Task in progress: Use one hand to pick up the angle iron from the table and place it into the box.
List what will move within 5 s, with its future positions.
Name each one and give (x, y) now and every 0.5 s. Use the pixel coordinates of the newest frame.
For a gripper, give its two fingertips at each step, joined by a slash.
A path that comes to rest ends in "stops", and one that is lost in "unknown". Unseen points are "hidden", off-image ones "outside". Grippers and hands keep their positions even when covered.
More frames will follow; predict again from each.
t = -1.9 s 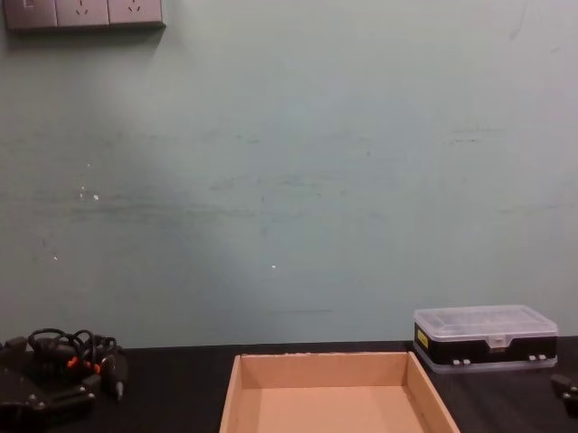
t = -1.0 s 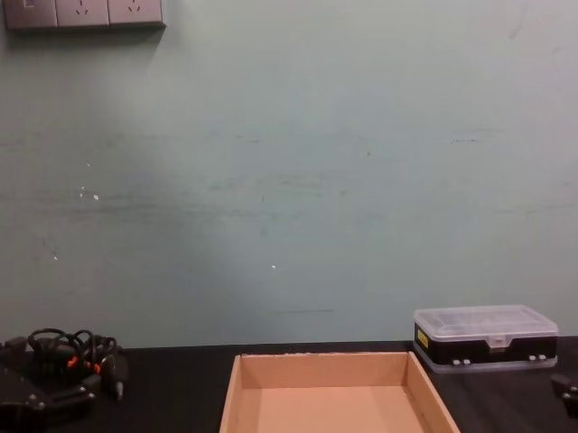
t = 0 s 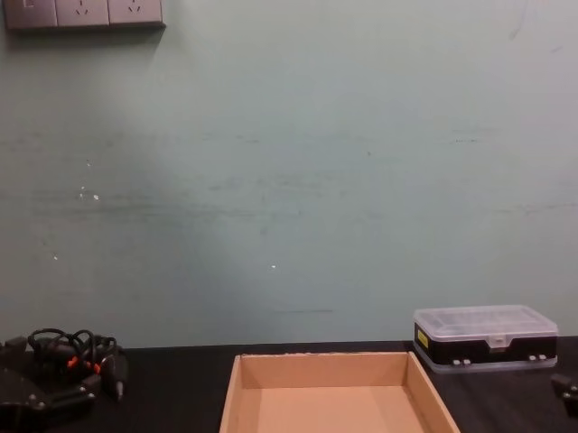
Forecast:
silver angle bracket: hidden hidden hidden hidden hidden hidden hidden hidden hidden (532, 431) (487, 389)
robot's right gripper: (560, 385)/outside (551, 360)/outside (557, 415)/outside outside outside outside outside outside outside outside (470, 361)/(477, 357)

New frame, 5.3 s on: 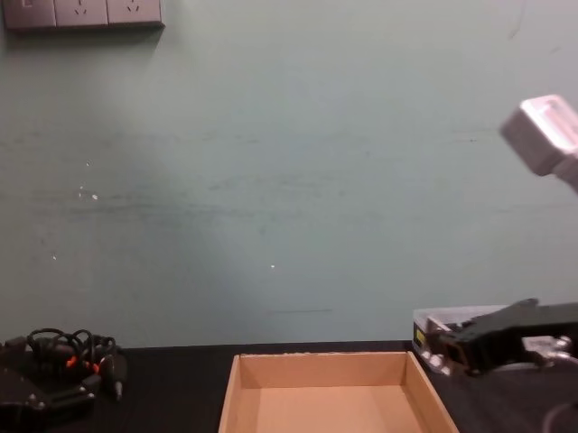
silver angle bracket: (442, 346) (401, 355) (381, 368) (374, 386) (371, 396) stops
robot's right gripper: (431, 341)/(437, 337) (384, 343)/(390, 340) (366, 362)/(372, 359) (361, 363)/(366, 361) (351, 368)/(372, 358) (339, 374)/(385, 353) (348, 364)/(404, 340) (365, 372)/(425, 346) (402, 428)/(467, 393) outside outside

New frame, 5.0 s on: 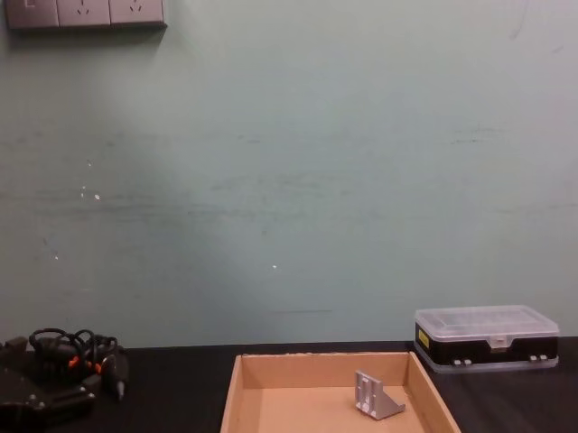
robot's right gripper: outside outside outside outside outside outside outside outside outside outside (400, 402)/(408, 398)

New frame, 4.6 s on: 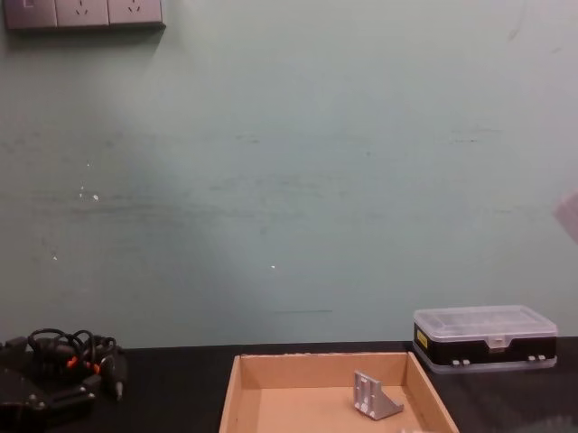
silver angle bracket: hidden (387, 401) (367, 404) (346, 406) (324, 411) (301, 416) (292, 417) stops
robot's right gripper: outside (391, 392)/(399, 389) (352, 391)/(359, 387) (343, 402)/(350, 398) (330, 407)/(359, 392) (318, 413)/(371, 385) (318, 414)/(373, 385) (315, 394)/(371, 366) (322, 394)/(382, 365) outside/(387, 406) outside

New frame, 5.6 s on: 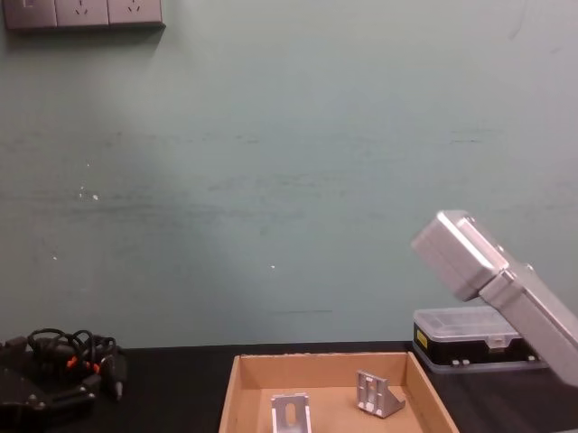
silver angle bracket: hidden hidden hidden hidden hidden hidden hidden (343, 430) (359, 397) (358, 399) (354, 403)
robot's right gripper: outside outside outside outside outside outside outside (342, 401)/(348, 397) (358, 365)/(364, 361) (357, 372)/(363, 368) (349, 377)/(354, 373)

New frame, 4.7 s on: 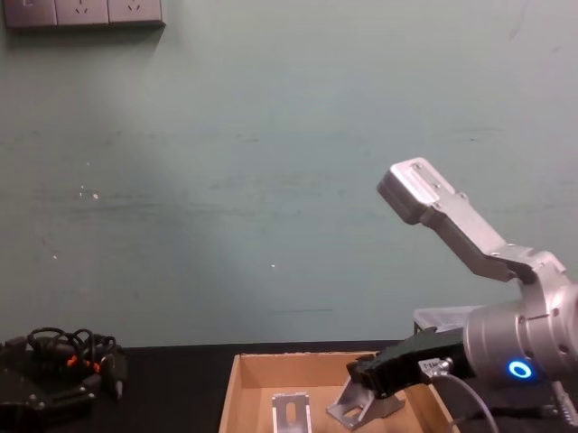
silver angle bracket: (358, 400) (353, 404) (354, 406) (357, 413) stops
robot's right gripper: (354, 372)/(359, 368) (349, 378)/(354, 375) (349, 379)/(354, 375) (339, 384)/(359, 372) (327, 392)/(371, 363) (337, 343)/(394, 311) (387, 330)/(458, 295) (408, 352)/(483, 318) stops

